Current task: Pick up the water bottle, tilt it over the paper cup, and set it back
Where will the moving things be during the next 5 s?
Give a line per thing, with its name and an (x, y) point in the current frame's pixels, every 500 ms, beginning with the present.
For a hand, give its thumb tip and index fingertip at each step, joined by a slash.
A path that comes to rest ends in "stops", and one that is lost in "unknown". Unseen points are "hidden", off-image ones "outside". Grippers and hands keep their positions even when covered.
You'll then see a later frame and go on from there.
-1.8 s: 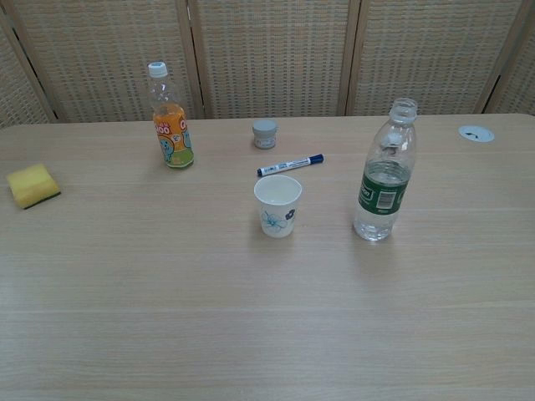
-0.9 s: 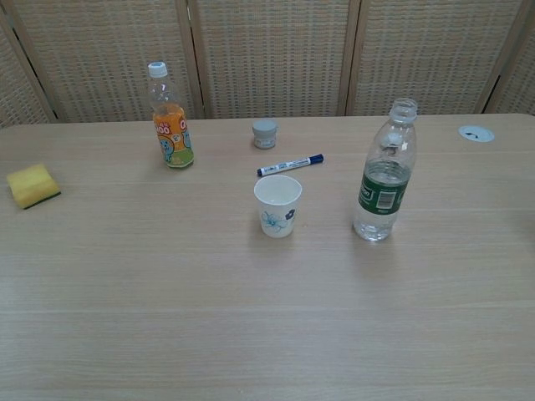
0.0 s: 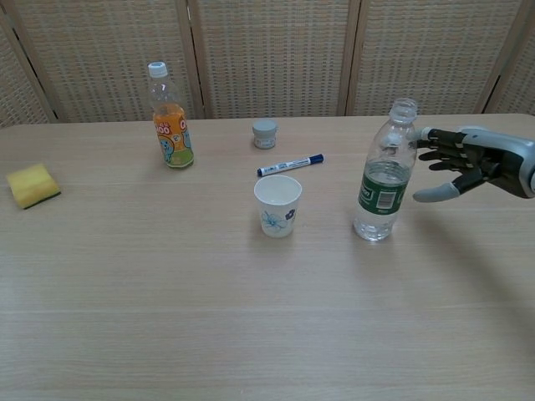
clear water bottle with green label: (386, 175) (386, 175) (382, 173) (382, 161) (387, 137) (386, 126) (371, 138) (368, 142) (369, 141) (374, 138) (374, 136)
five-fingered robot hand: (415, 196)/(406, 136) (378, 195)/(375, 142) (364, 187)/(361, 155) (358, 174)/(355, 153) (365, 154)/(360, 131) (371, 147)/(357, 121) (359, 160)/(342, 129) (359, 166)/(341, 131) (363, 168)/(345, 130) (369, 164)/(349, 128) (369, 162)/(349, 126)

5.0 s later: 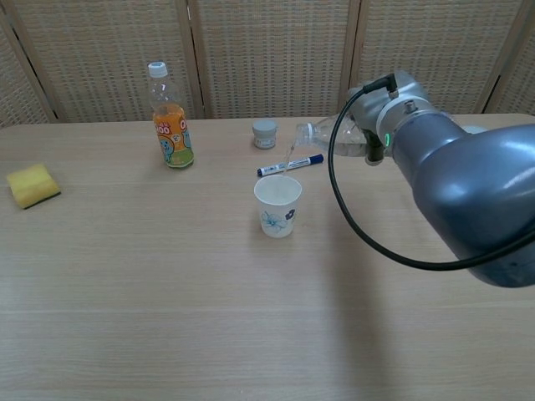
clear water bottle with green label: (374, 136) (374, 135) (375, 137) (365, 134) (390, 119) (404, 124) (410, 136) (402, 149) (405, 164) (413, 175) (418, 179)
five-fingered robot hand: (369, 162)/(349, 126) (369, 162)/(349, 126) (369, 164)/(349, 128) (355, 158)/(339, 127) (364, 137)/(362, 109) (375, 136)/(378, 114) (381, 143)/(387, 126) (374, 156)/(380, 138) (373, 166)/(386, 127) (383, 179)/(397, 121) (417, 195)/(421, 126)

